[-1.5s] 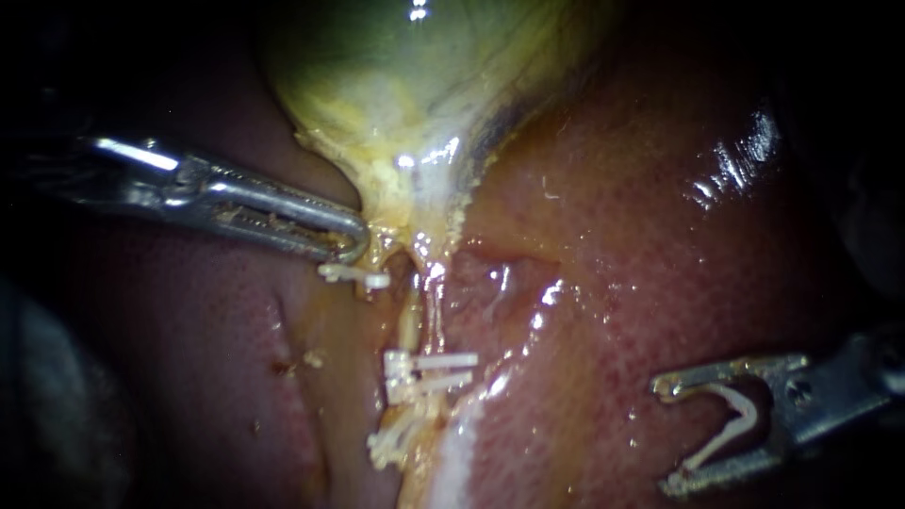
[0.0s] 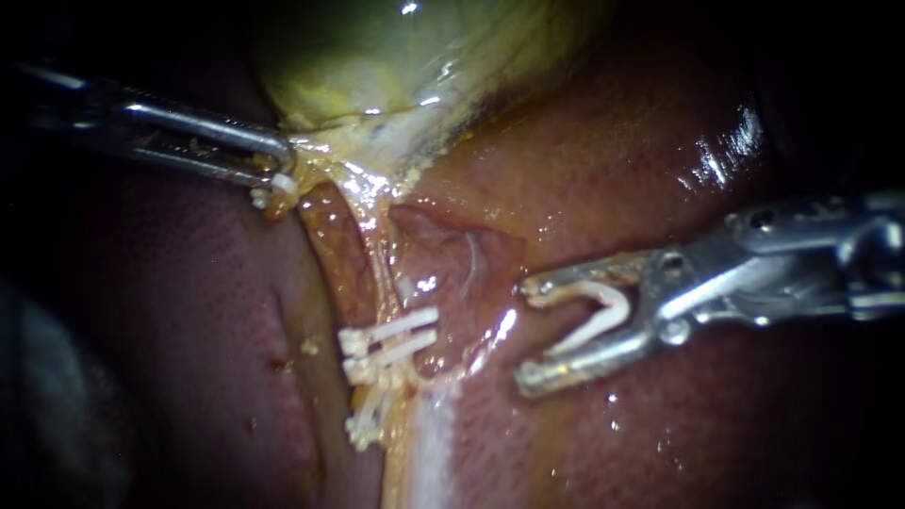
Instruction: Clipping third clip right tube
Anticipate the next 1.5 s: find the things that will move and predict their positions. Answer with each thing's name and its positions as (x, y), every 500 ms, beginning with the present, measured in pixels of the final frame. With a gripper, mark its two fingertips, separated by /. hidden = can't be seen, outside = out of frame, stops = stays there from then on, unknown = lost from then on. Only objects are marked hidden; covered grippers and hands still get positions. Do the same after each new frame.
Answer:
white surgical clip: (585, 314) (467, 269) (384, 237) (325, 213)
thin tissue tube with clips: (392, 322) (393, 324) (389, 315) (382, 297)
right gripper: (522, 288)/(519, 380) (430, 249)/(402, 316) (345, 223)/(322, 265) (266, 205)/(266, 223)

